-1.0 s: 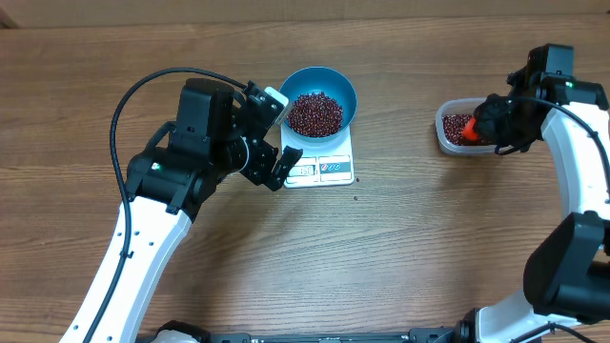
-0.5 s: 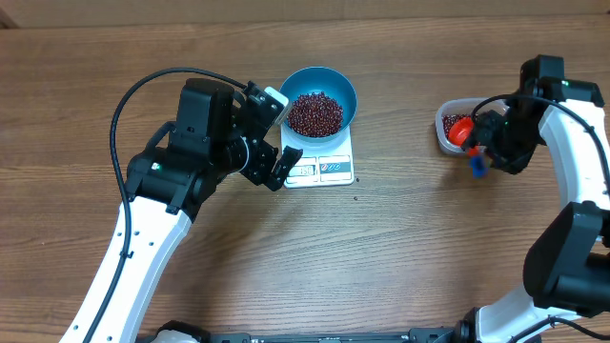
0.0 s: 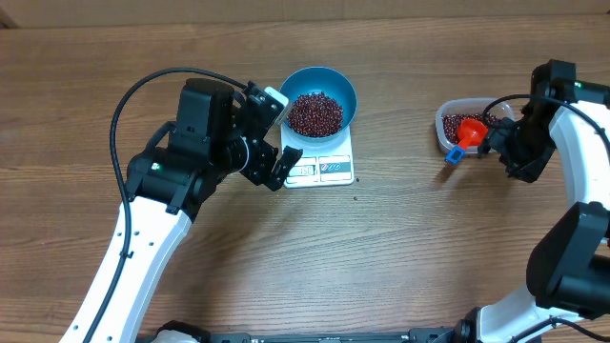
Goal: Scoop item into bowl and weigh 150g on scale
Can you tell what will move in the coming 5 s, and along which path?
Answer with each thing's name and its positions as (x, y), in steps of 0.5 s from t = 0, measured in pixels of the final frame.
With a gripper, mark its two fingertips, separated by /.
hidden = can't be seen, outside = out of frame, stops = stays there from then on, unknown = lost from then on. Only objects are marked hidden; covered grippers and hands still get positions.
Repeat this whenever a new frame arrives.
robot's right gripper: (480, 156)/(509, 174) (428, 135)/(459, 135) (356, 161)/(394, 135) (357, 161)/(395, 134) (357, 161)/(396, 134) (357, 161)/(396, 134) (368, 168)/(409, 137) (382, 216)/(423, 181) (383, 232)/(424, 198) (387, 220)/(432, 191) (388, 219)/(433, 191)

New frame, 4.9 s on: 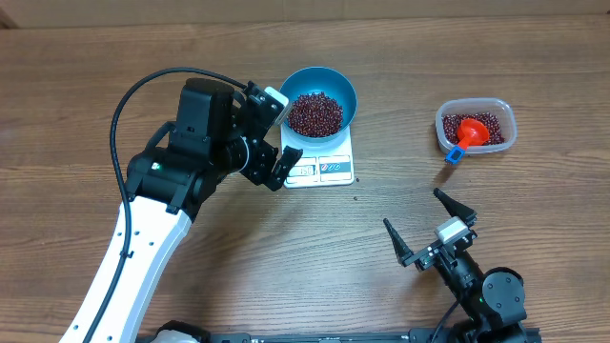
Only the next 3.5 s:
robot's left gripper: (259, 124)/(300, 154) (259, 124)/(300, 154) (242, 154)/(286, 188) (195, 207)/(247, 228) (211, 206)/(253, 218) (207, 201)/(249, 211) stops

